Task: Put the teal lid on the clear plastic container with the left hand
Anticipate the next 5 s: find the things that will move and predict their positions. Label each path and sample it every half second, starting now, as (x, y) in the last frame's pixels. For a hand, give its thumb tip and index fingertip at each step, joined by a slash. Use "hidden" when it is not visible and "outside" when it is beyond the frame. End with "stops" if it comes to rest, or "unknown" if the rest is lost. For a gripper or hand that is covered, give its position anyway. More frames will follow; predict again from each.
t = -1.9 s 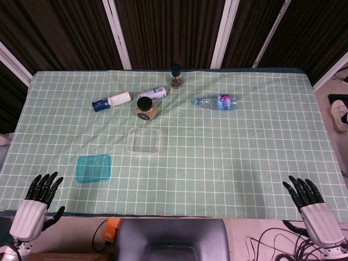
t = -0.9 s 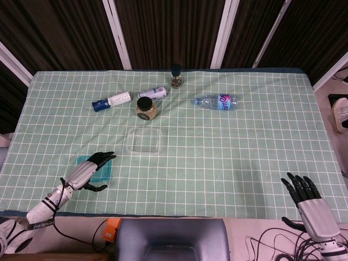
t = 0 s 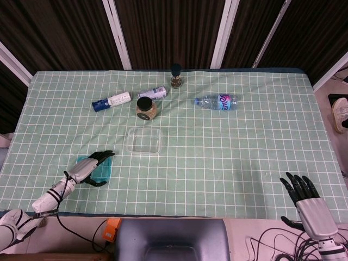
teal lid: (94, 169) (93, 169) (93, 169) (93, 169) (92, 170) (91, 171) (89, 170) (89, 166) (114, 155) (138, 147) (146, 143)
left robot hand: (106, 182)/(115, 154) (105, 183)/(114, 154) (106, 182)/(114, 154) (106, 181)/(114, 153) (106, 180)/(114, 158) (104, 182)/(112, 164) (102, 183)/(110, 165) (102, 180)/(110, 162) (128, 172)/(136, 153) (153, 163)/(160, 145) (162, 157)/(168, 139)

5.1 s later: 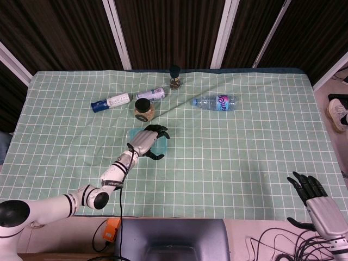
teal lid: (147, 142) (147, 143) (141, 144) (139, 142) (139, 141) (137, 140) (137, 141) (135, 141) stops
clear plastic container: (142, 143) (142, 143) (141, 143) (140, 143) (140, 142) (139, 143) (138, 143) (136, 143) stops
left robot hand: (164, 156)/(169, 138) (160, 159)/(167, 144) (155, 159)/(162, 144) (152, 158)/(159, 142) (152, 156)/(159, 141) (151, 156)/(158, 141) (151, 156)/(157, 141) (149, 155)/(157, 134) (147, 155)/(156, 129) (146, 156)/(154, 130) (145, 157)/(154, 131)
right robot hand: (288, 219)/(288, 178) (290, 219)/(290, 178) (290, 218)/(291, 178) (291, 218)/(294, 177) stops

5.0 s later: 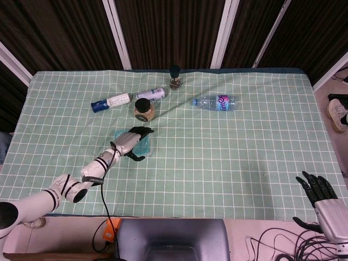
left robot hand: (145, 157)/(154, 131) (145, 158)/(154, 131) (147, 158)/(157, 132) (146, 158)/(158, 130) (143, 160)/(155, 133) (145, 160)/(157, 133) (148, 161)/(160, 135) (149, 162)/(161, 136) (151, 163)/(163, 137) stops

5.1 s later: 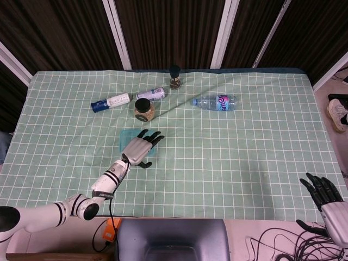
left robot hand: (152, 163)/(164, 136) (150, 162)/(162, 135) (150, 161)/(162, 134) (138, 153)/(149, 130) (123, 147)/(134, 126) (126, 151)/(136, 130) (127, 152)/(138, 132) (128, 151)/(139, 133) (130, 152)/(141, 133) (126, 160)/(137, 140) (126, 163)/(138, 143)
right robot hand: (297, 220)/(300, 179) (296, 220)/(300, 179) (296, 220)/(300, 179) (294, 221)/(296, 180) (293, 221)/(295, 180) (293, 221)/(294, 180) (293, 220)/(295, 179) (294, 220)/(296, 179) (294, 220)/(296, 179) (292, 221)/(293, 180) (292, 221)/(293, 180)

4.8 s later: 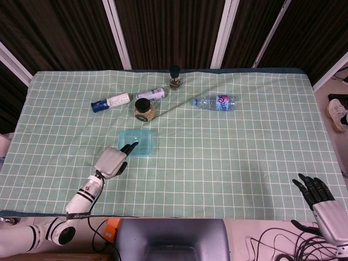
robot's left hand: (129, 155) (129, 158) (128, 160) (128, 162) (128, 165) (128, 164) (126, 156) (125, 159) (127, 159) (127, 161) (127, 164)

